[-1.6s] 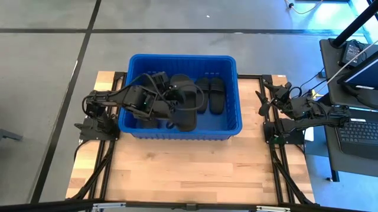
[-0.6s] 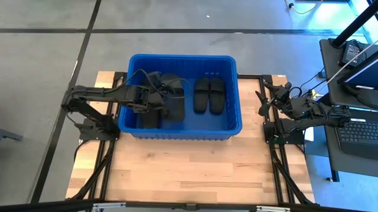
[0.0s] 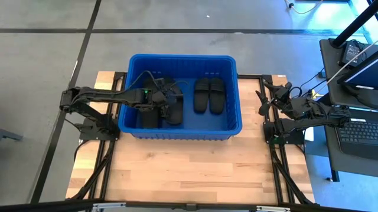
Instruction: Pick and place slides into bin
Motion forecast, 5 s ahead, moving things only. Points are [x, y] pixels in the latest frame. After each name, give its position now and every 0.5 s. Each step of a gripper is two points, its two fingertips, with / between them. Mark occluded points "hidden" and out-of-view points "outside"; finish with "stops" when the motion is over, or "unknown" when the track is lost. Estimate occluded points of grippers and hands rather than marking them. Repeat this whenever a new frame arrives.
large black slide sandal: [172, 103] [171, 105] [171, 107] [170, 109] stops
left gripper: [167, 110]/[164, 112] [166, 112]/[163, 114] [166, 114]/[163, 116] [165, 117]/[162, 118] [165, 117]/[161, 118] [165, 118]/[159, 119] [165, 116]/[158, 120] [165, 115]/[157, 120] [164, 112]/[155, 120] [157, 93]/[148, 109] [149, 78]/[141, 101]

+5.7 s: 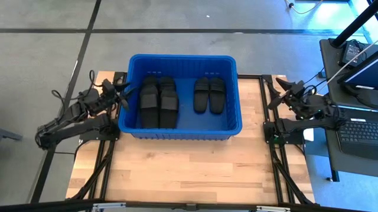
left gripper: [135, 88]/[128, 110] [130, 86]/[128, 106] [114, 74]/[125, 95] [104, 72]/[116, 79] [100, 73]/[109, 73] stops
right gripper: [267, 84]/[276, 78] [265, 85]/[274, 79] [266, 83]/[275, 78] [266, 83]/[275, 77] [266, 83]/[275, 78] [262, 86]/[271, 80] [259, 86]/[268, 81] [262, 81]/[271, 78] [263, 80]/[272, 78] [259, 81]/[268, 79] [259, 81]/[267, 79]

